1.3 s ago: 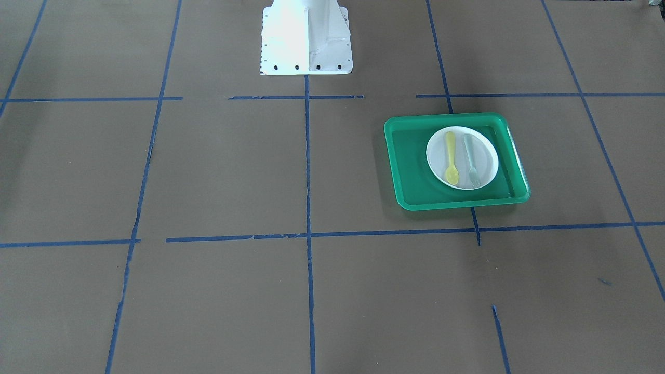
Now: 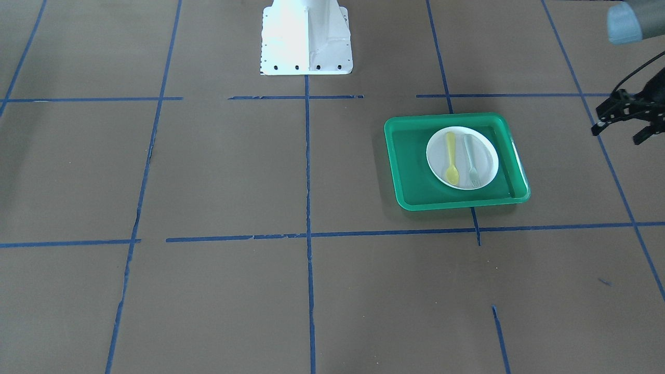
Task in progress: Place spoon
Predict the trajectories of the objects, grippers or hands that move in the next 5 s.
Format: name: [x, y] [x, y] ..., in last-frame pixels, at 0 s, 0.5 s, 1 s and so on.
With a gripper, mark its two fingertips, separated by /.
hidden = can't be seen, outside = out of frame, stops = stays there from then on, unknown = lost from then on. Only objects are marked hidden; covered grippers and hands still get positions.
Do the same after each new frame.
yellow spoon: [451, 159] [451, 159] [451, 159] [451, 159] [450, 159] [450, 159] [448, 157] [447, 155] [441, 155] [429, 158] [417, 161]
robot's left gripper: [633, 143]/[594, 134] [535, 159]/[499, 153] [483, 166]/[454, 162] [466, 166]/[440, 162] [462, 167]/[444, 164] [459, 167]/[445, 164] [455, 166]/[450, 165] [455, 163]/[450, 162] [435, 164]/[430, 164] [419, 167]/[414, 167] [426, 163]/[405, 163]

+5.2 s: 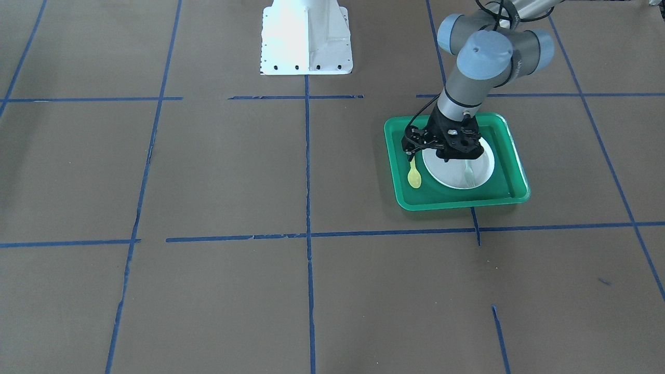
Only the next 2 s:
robot's left gripper: [443, 163]/[413, 162] [567, 167]/[523, 163] outside outside outside

